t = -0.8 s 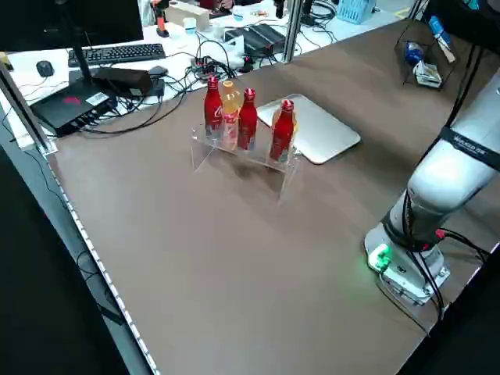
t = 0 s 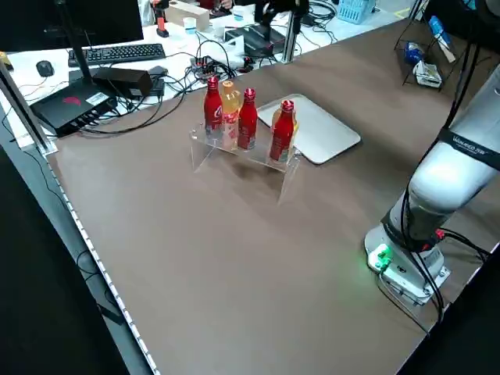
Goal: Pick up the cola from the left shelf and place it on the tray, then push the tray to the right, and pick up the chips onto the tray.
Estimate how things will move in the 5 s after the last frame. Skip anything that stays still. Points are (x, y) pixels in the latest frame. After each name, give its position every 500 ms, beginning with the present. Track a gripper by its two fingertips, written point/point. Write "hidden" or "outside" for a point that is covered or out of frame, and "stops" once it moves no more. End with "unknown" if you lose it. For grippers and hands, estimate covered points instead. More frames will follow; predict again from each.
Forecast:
red cola bottle: (247, 122) (247, 122) (247, 122) (247, 122) (246, 122) (246, 99) (255, 88) (272, 93) (289, 99) (298, 102) (300, 103)
black robot gripper: (266, 40)/(297, 34) (233, 83)/(265, 75) (235, 94)/(261, 88) (240, 103)/(260, 99) (242, 104)/(256, 102) (242, 77)/(255, 75) (252, 65)/(264, 62) (270, 73)/(280, 70) (289, 82)/(296, 79) (291, 81)/(301, 76) (282, 89)/(295, 81)

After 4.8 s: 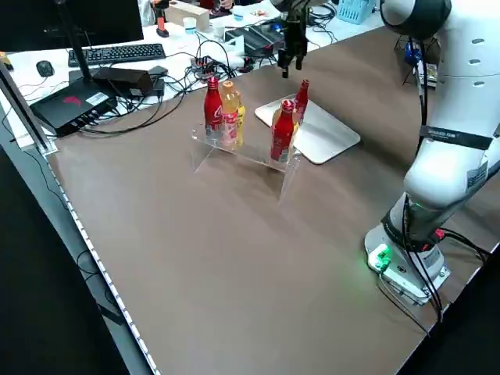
red cola bottle: (300, 103) (300, 103) (300, 103) (299, 103) (300, 100) (318, 93) (353, 83) (377, 78) (381, 80) stops
white rectangular tray: (308, 128) (308, 128) (308, 128) (307, 128) (307, 124) (324, 116) (357, 107) (381, 102) (385, 102) stops
teal chips bag: hidden hidden hidden hidden hidden hidden hidden (395, 72) (392, 84) (389, 90) (387, 90)
black robot gripper: (285, 77)/(299, 70) (277, 106)/(287, 99) (270, 130)/(278, 124) (274, 128)/(279, 124) (279, 125)/(283, 121) (300, 119)/(303, 115) (336, 113)/(339, 108) (352, 102)/(357, 97) (328, 82)/(339, 75) (315, 71)/(329, 63) outside

